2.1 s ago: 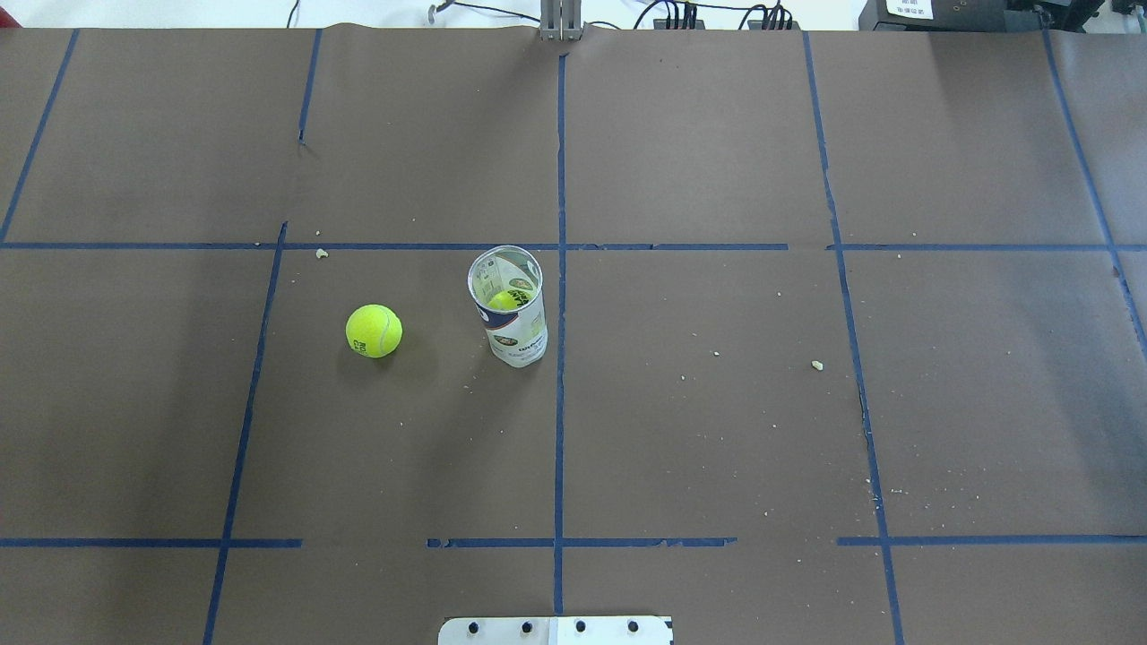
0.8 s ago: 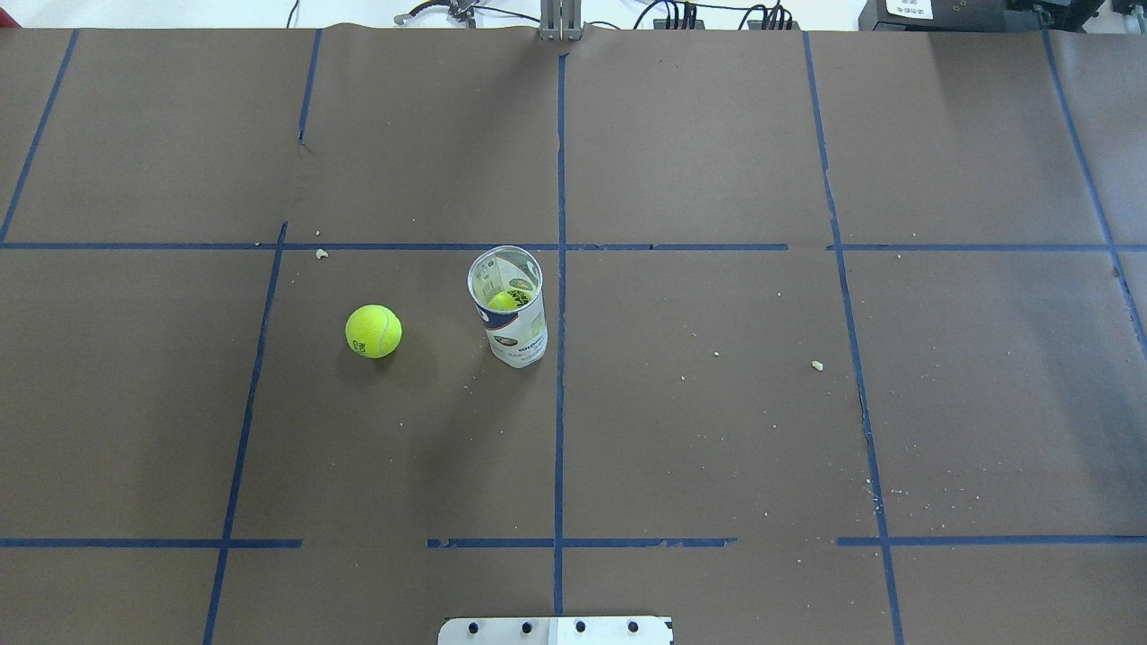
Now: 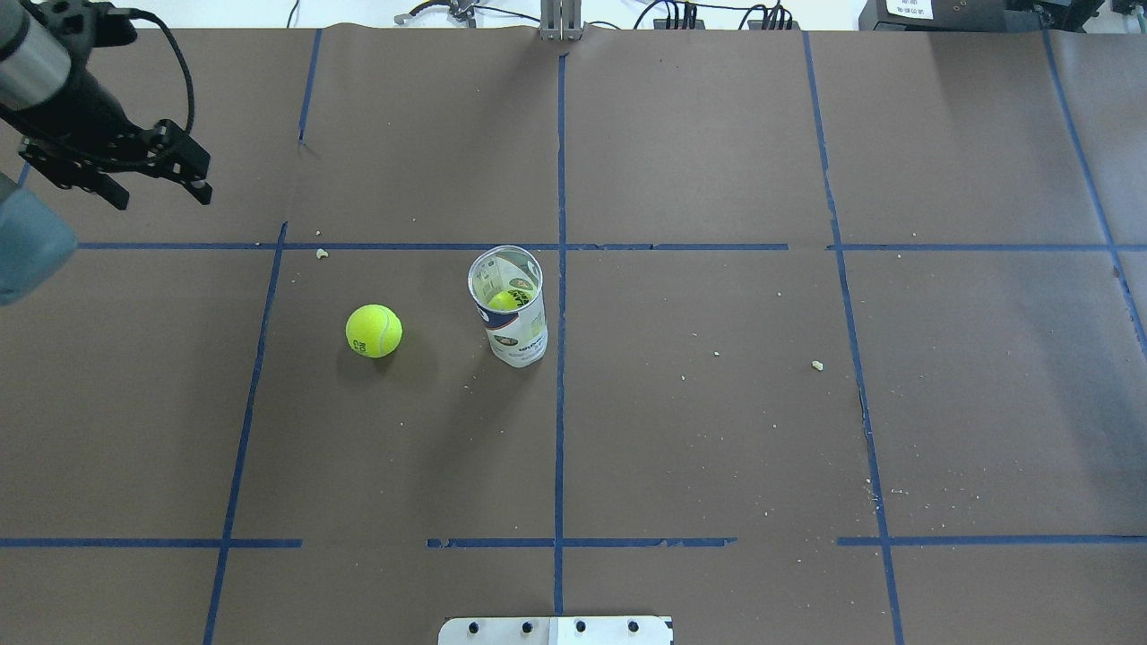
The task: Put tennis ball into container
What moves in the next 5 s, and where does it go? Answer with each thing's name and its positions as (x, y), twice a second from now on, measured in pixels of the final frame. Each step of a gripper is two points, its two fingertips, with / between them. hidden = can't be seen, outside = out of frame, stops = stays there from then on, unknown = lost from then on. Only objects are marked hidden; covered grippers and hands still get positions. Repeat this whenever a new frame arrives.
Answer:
yellow tennis ball: (373, 330) (373, 330) (373, 330) (373, 330) (373, 330) (373, 330) (372, 330) (357, 328) (342, 287) (379, 227) (471, 209)
robot's left gripper: (128, 204)/(206, 201) (242, 277)/(314, 268) (296, 307)/(363, 296) (312, 308)/(377, 298) (329, 309)/(392, 299) (344, 326)/(407, 317) (343, 331)/(404, 322) (337, 335)/(383, 328) (294, 285)/(347, 277) (357, 211)/(410, 202) (445, 206)/(499, 196)

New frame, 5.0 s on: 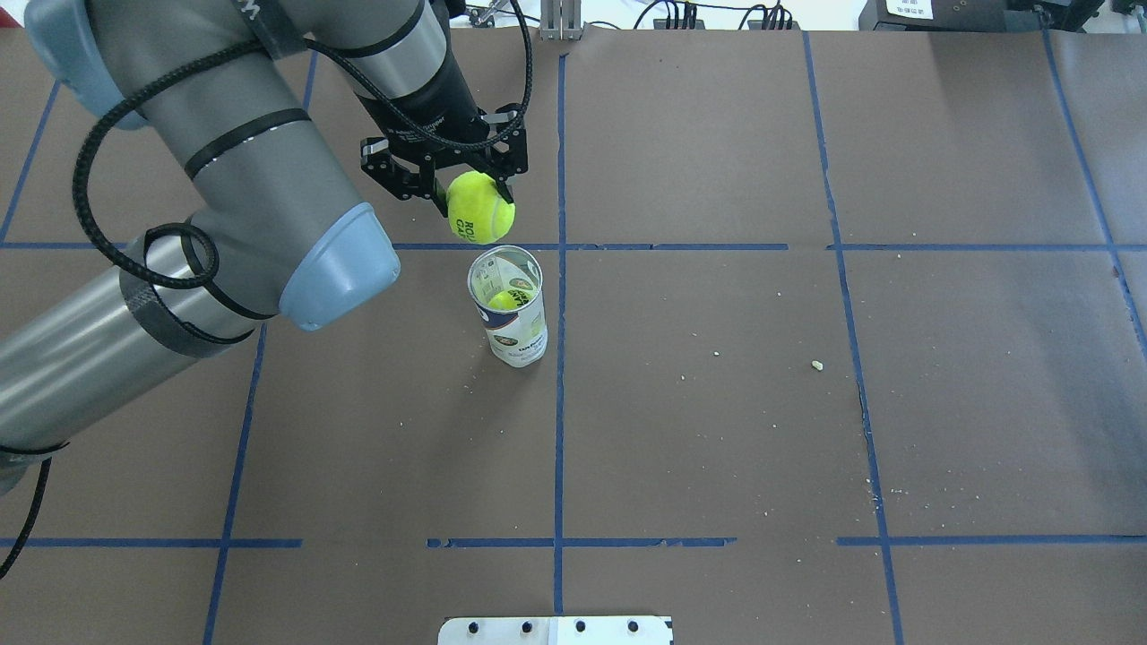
yellow tennis ball: (479, 208) (502, 243) (500, 257) (499, 270) (504, 284) stops
robot's left gripper: (449, 210)/(503, 199) (476, 246)/(529, 235) (472, 263)/(526, 251) (452, 271)/(520, 255) (443, 271)/(528, 251) (359, 193)/(444, 164) (156, 131)/(238, 109) outside/(11, 177) outside outside outside

